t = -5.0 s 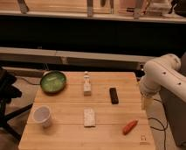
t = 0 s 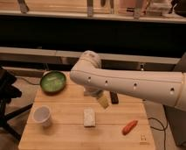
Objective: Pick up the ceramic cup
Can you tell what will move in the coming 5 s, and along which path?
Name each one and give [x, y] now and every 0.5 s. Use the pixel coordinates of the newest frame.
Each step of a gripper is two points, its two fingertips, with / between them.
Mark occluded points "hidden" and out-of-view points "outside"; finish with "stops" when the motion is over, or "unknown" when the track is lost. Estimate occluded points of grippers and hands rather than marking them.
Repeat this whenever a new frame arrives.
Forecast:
robot's right gripper: [106, 107]/[92, 90] [100, 106]/[84, 90] [96, 107]/[80, 92] [92, 108]/[76, 93] [88, 111]/[71, 96] [84, 115]/[66, 101] [82, 119]/[63, 106] [77, 124]/[58, 112] [72, 127]/[52, 116] [70, 128]/[50, 118] [69, 129]/[48, 120]

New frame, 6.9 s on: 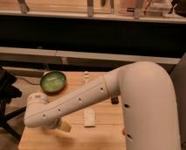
translucent white cup: [43, 116] [43, 116] [43, 116] [43, 116] [43, 116] [43, 116] [43, 116] [43, 116] [43, 117] [42, 118] [44, 123]
robot's right gripper: [69, 130]/[49, 123] [68, 126]/[47, 118] [63, 122]/[41, 116] [60, 124]/[37, 118] [64, 123]/[41, 119] [64, 124]/[41, 120] [63, 125]/[40, 121] [64, 125]/[42, 122] [66, 125]/[43, 123] [65, 126]/[44, 124] [62, 127]/[48, 125]

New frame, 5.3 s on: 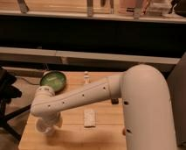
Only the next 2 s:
translucent white cup: [45, 127] [49, 124] [51, 122] [53, 120] [54, 119]
robot's right gripper: [62, 127]/[49, 126] [57, 125]/[55, 125] [59, 122]/[58, 122] [61, 120]/[60, 120] [62, 119]/[61, 119]

